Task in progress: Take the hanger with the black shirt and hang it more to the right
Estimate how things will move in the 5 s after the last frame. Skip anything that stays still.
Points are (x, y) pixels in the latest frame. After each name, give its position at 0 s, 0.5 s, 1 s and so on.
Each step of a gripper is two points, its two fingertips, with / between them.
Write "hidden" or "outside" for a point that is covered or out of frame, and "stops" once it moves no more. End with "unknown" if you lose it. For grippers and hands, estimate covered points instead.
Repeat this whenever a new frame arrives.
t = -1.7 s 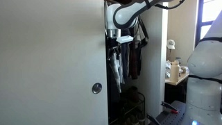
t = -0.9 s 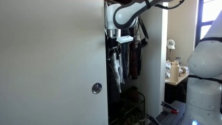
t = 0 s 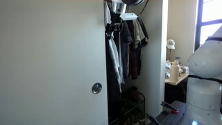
gripper: (117, 36)/(109, 39) (119, 19)/(111, 21) (120, 8)/(111, 9) (119, 3)/(110, 3) (116, 2)/(108, 2) (115, 4)/(106, 4) (113, 7)/(105, 7) (112, 7)/(104, 7) (109, 8)/(105, 8) (107, 11)/(106, 11) (107, 11)/(106, 11)

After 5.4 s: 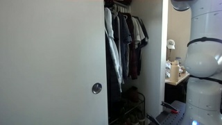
black shirt on hanger: (113, 43) (113, 43) (113, 43) (113, 43) (113, 43) (113, 43) (113, 43) (113, 42) (113, 40) (113, 39) (113, 37)
gripper: (106, 11)/(105, 11) (106, 10)/(105, 10) (106, 8)/(105, 8) (105, 6)/(104, 6) (105, 5)/(104, 5) (105, 5)/(104, 5) (104, 5)/(103, 5) (104, 5)/(103, 5) (106, 4)/(105, 4) (107, 2)/(106, 2) (108, 2)/(107, 2)

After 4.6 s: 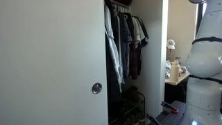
black shirt on hanger: (113, 39) (113, 36) (114, 34) (115, 32) (116, 31) (117, 30) (118, 30) (118, 30) (120, 29) (122, 27) (125, 26)
gripper: (107, 2)/(106, 2) (108, 2)/(107, 2) (111, 1)/(110, 1) outside outside outside outside outside outside outside outside

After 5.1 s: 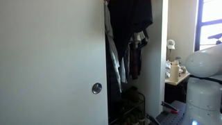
black shirt on hanger: (126, 26) (137, 32) (158, 52) (162, 46) (166, 39) (163, 37) (155, 37) (148, 37) (145, 37) (143, 37) (143, 36)

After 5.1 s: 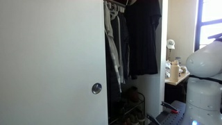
black shirt on hanger: (143, 36) (139, 35) (135, 35) (134, 35) (132, 35) (131, 35) (130, 35) (129, 35) (129, 35) stops
gripper: outside outside outside outside outside outside (128, 0)/(127, 0) (127, 1)/(126, 1) (126, 2)/(125, 2) (125, 3)/(124, 3) (123, 4)/(122, 5)

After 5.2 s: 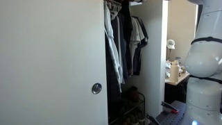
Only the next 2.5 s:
gripper: (123, 4)/(122, 5) (124, 6)/(123, 6) (126, 6)/(124, 6) (131, 2)/(125, 3) outside outside

